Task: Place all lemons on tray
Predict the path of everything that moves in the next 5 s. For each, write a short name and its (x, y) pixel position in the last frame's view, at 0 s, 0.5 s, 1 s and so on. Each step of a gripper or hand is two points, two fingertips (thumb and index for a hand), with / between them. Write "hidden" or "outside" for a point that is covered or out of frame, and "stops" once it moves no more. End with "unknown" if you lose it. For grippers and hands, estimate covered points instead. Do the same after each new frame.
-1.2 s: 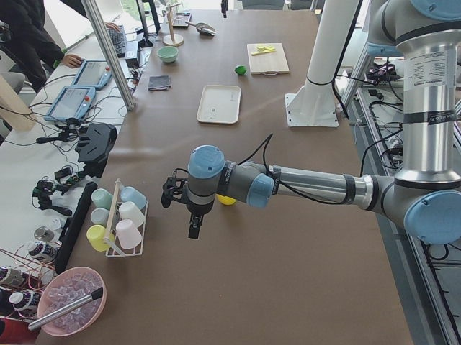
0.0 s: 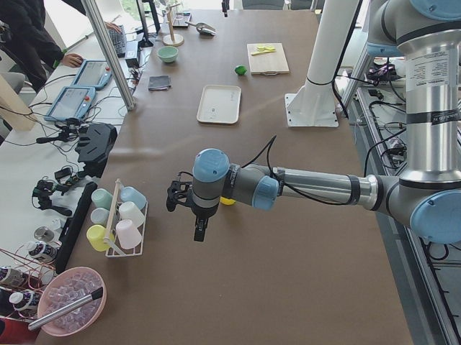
hand on the right: (114, 30)/(120, 32) (114, 30)/(121, 32) (114, 31)/(121, 32) (114, 31)/(121, 32) (115, 31)/(121, 32) (113, 34)/(119, 36) (110, 38)/(115, 41) (99, 37)/(103, 39) (92, 39)/(97, 40) (90, 44)/(97, 43) (89, 45)/(97, 44)
robot's left gripper: (199, 238)/(204, 213) (199, 238)/(204, 213) (200, 239)/(204, 214) (199, 240)/(204, 215) (190, 233)/(196, 208) (181, 215)/(190, 192) (185, 208)/(195, 186) (196, 197)/(206, 177) (206, 189)/(218, 172) (211, 191)/(224, 176) (213, 197)/(225, 183)
robot's right gripper: (226, 17)/(228, 10) (226, 17)/(228, 10) (226, 17)/(228, 10) (226, 17)/(228, 10) (225, 17)/(227, 10) (219, 17)/(220, 12) (219, 19)/(220, 14) (219, 20)/(219, 16) (220, 23)/(220, 18) (219, 27)/(220, 22) (220, 31)/(221, 27)

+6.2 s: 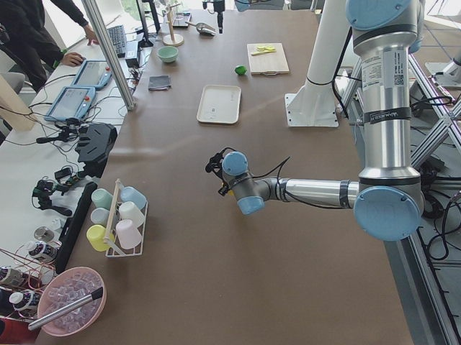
yellow lemon: (230, 188) hidden hidden hidden (205, 110) (210, 109) (216, 109) (219, 109) stops
green lime: (241, 70) (241, 70) (241, 70) (241, 70) (241, 70) (241, 69) (241, 68) (235, 67) (230, 66) hidden hidden
green-handled reacher tool: hidden hidden hidden hidden hidden hidden (72, 47) (72, 47) (73, 45) (76, 40) (78, 35)
hand on the left: (80, 55)/(85, 59) (80, 55)/(85, 58) (80, 55)/(85, 58) (80, 55)/(85, 59) (72, 55)/(77, 60) (53, 56)/(57, 61) (34, 56)/(36, 63) (44, 53)/(46, 59) (55, 49)/(56, 55) (51, 46)/(53, 53) (46, 44)/(50, 50)
hand on the right: (89, 45)/(97, 44) (89, 45)/(97, 44) (89, 45)/(97, 44) (89, 45)/(97, 44) (82, 40)/(88, 40) (63, 28)/(68, 31) (45, 16)/(47, 21) (39, 14)/(42, 19) (37, 14)/(40, 18) (40, 16)/(43, 22) (43, 19)/(45, 26)
robot's left gripper: (225, 191)/(234, 180) (217, 173)/(224, 160) (199, 151)/(205, 139) (196, 126)/(200, 114) (202, 115)/(205, 104) (206, 114)/(209, 103) (213, 115)/(215, 104) (217, 116)/(220, 106) (219, 113)/(221, 101) (211, 111)/(214, 97) (201, 112)/(205, 98)
robot's right gripper: (221, 34)/(221, 30) (220, 39)/(220, 34) (224, 54)/(222, 49) (233, 67)/(231, 61) (239, 73)/(236, 66) (241, 73)/(238, 67) (241, 72)/(239, 68) (237, 70)/(236, 67) (228, 75)/(227, 72) (219, 89)/(219, 85) (220, 98)/(220, 92)

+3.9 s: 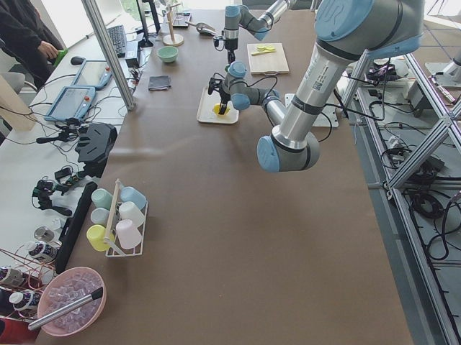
green lime: (230, 66) hidden hidden hidden (219, 94) stops
green-handled reacher tool: (72, 47) (75, 41) (78, 36) (79, 34) (79, 36) (79, 37) (78, 33) (74, 26) (71, 20) stops
hand on the left: (55, 50)/(56, 56) (51, 47)/(54, 53) (47, 44)/(51, 50) (44, 44)/(48, 51) (42, 47)/(45, 55) (40, 48)/(43, 56) (39, 45)/(40, 53) (37, 35)/(38, 42) (35, 24)/(36, 30) stops
hand on the right: (37, 13)/(40, 17) (39, 16)/(42, 21) (42, 19)/(45, 25) stops
robot's left gripper: (219, 114)/(221, 103) (213, 111)/(215, 97) (204, 112)/(208, 98) (186, 118)/(193, 104) (173, 140)/(185, 127) (177, 172)/(187, 156) (189, 215)/(200, 196) (196, 244)/(204, 219) (202, 251)/(208, 225) stops
robot's right gripper: (231, 73)/(230, 70) (220, 86)/(220, 82) (219, 97)/(219, 92) (218, 93)/(218, 87) (204, 67)/(204, 61) (201, 39)/(198, 35) (206, 22)/(204, 16) (216, 2)/outside outside stops

